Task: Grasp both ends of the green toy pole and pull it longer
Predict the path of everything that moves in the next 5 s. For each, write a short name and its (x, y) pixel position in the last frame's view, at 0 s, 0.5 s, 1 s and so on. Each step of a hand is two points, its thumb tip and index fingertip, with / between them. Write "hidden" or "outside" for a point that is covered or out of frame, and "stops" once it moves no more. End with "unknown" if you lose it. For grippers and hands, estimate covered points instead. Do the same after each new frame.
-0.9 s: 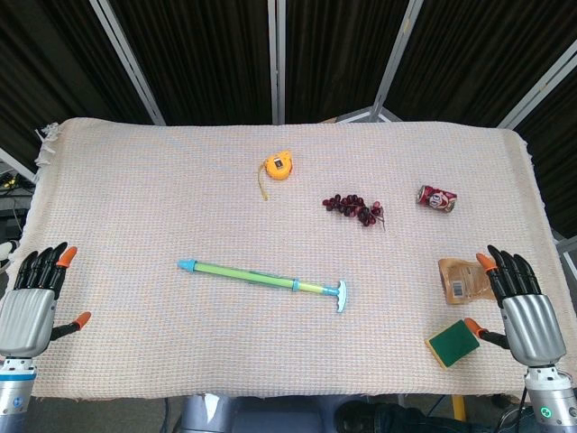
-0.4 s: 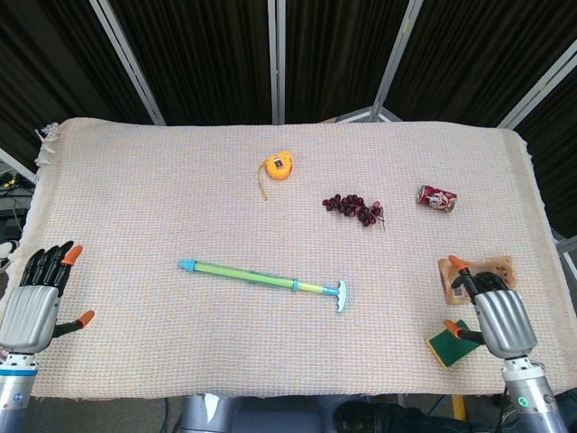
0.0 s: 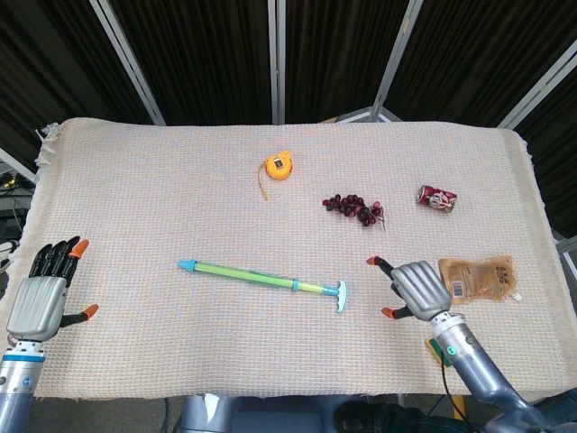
green and blue toy pole: (263, 281) (263, 281) (263, 281) (263, 280) (266, 281) (269, 287) (272, 290) stops
left robot hand: (96, 307)/(87, 241) (96, 306)/(87, 241) (95, 305)/(86, 240) (95, 305)/(86, 240) (96, 306)/(87, 242) (142, 293)/(147, 248) (181, 295)/(190, 261) (202, 303)/(210, 275) (212, 304)/(218, 281) (216, 301)/(219, 284) (213, 297)/(215, 281)
right robot hand: (382, 310)/(368, 262) (343, 307)/(331, 272) (325, 304)/(317, 280) (333, 299)/(327, 281) (335, 295)/(330, 282) (340, 294)/(336, 283) (343, 293)/(341, 283) (343, 292)/(341, 282) (343, 292)/(341, 282) (345, 292)/(343, 282) (347, 290)/(346, 280)

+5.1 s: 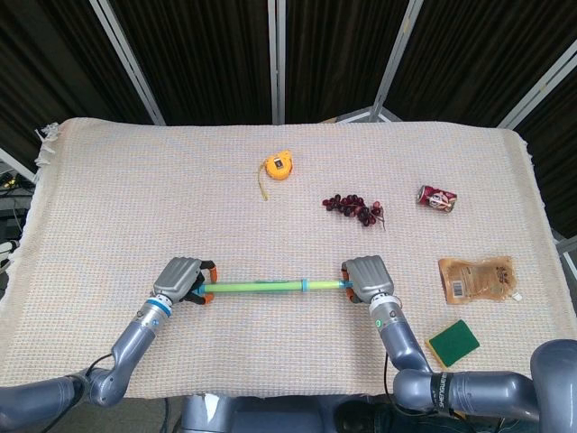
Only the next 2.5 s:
green and blue toy pole: (275, 286) (274, 279) (272, 271) (272, 263) (274, 261) (271, 267)
left robot hand: (212, 296)/(214, 281) (196, 289)/(197, 274) (178, 282)/(177, 268) (161, 278)/(159, 264) (154, 277)/(152, 263) (152, 276)/(152, 262)
right robot hand: (348, 290)/(346, 280) (359, 282)/(357, 272) (372, 272)/(371, 262) (389, 262)/(388, 252) (398, 261)/(396, 242) (397, 275)/(391, 222)

